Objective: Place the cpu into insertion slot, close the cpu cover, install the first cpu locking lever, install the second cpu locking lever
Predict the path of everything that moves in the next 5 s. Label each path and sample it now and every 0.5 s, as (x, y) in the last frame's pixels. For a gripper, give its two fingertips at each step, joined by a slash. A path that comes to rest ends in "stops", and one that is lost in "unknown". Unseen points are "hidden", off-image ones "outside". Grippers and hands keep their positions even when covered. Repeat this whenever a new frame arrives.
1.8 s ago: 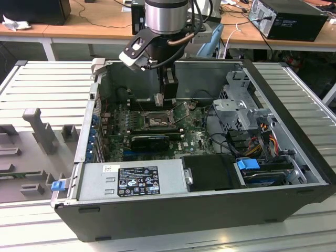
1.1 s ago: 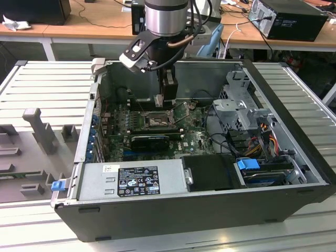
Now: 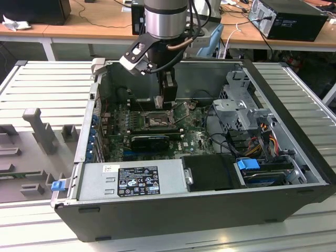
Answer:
silver CPU: (163, 102) (162, 104) (162, 106) (162, 108) (162, 108) (162, 109) (162, 109) (161, 111) (160, 114) (159, 117) (158, 117)
gripper: (167, 109)/(164, 98) (166, 111)/(164, 99) (166, 113)/(163, 102) (166, 115)/(163, 104) (165, 116)/(163, 105) (165, 117)/(163, 105) (165, 116)/(163, 105) (165, 118)/(162, 107) (161, 122)/(160, 111) (160, 124)/(159, 113) (160, 124)/(159, 114)

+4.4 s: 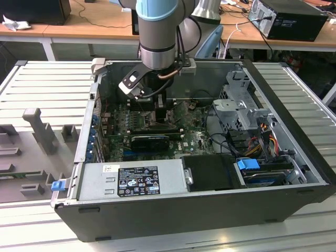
gripper: (160, 124)/(159, 113) (160, 124)/(159, 114) (159, 125)/(158, 114) (159, 126)/(158, 115) (159, 127)/(158, 114) (159, 125)/(158, 113) (159, 120)/(159, 116) (159, 116)/(159, 116) (159, 115)/(159, 115) (163, 115)/(163, 115) (163, 114)/(163, 114)

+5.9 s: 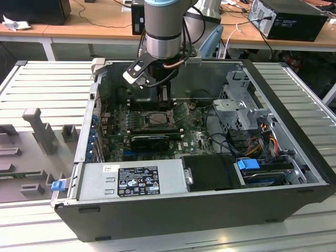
gripper: (163, 112)/(163, 112) (163, 108)/(163, 108) (165, 107)/(164, 107) (166, 106)/(166, 105) (167, 105)/(167, 105) (168, 104)/(168, 104) (170, 104)/(170, 103) (172, 104)/(172, 103) (174, 103)/(174, 103) stops

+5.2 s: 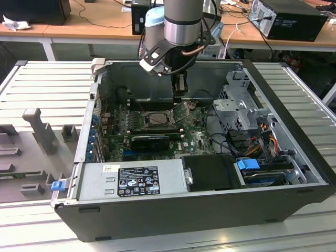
gripper: (177, 103)/(177, 103) (178, 103)/(178, 103) (180, 103)/(180, 103) (183, 103)/(183, 103) (187, 103)/(187, 103) (190, 103)/(190, 103) (192, 103)/(192, 103) (194, 103)/(194, 103) (196, 103)/(196, 103) (197, 104)/(197, 103) (197, 106)/(197, 106)

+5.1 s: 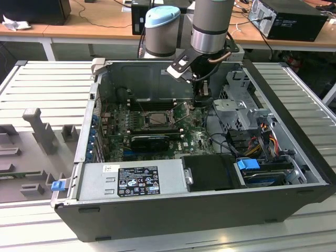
gripper: (197, 107)/(197, 107) (196, 110)/(196, 109) (193, 110)/(193, 109) (193, 110)/(193, 109) (192, 110)/(192, 109) (192, 110)/(192, 109) (191, 110)/(191, 110) stops

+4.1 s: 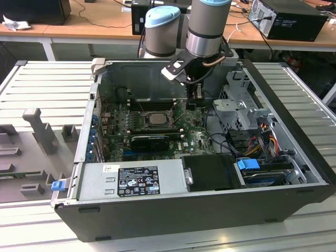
metal CPU cover frame: (178, 111) (177, 111) (177, 111) (176, 111) (175, 111) (173, 110) (170, 110) (163, 115) (159, 119) stops
gripper: (190, 110)/(190, 110) (189, 110)/(189, 110) (189, 110)/(189, 110) (187, 110)/(187, 110) (185, 110)/(185, 110) (182, 110)/(182, 110) (176, 110)/(176, 110) (169, 111)/(168, 111) (166, 115)/(166, 115) (162, 115)/(162, 115) (161, 115)/(161, 115)

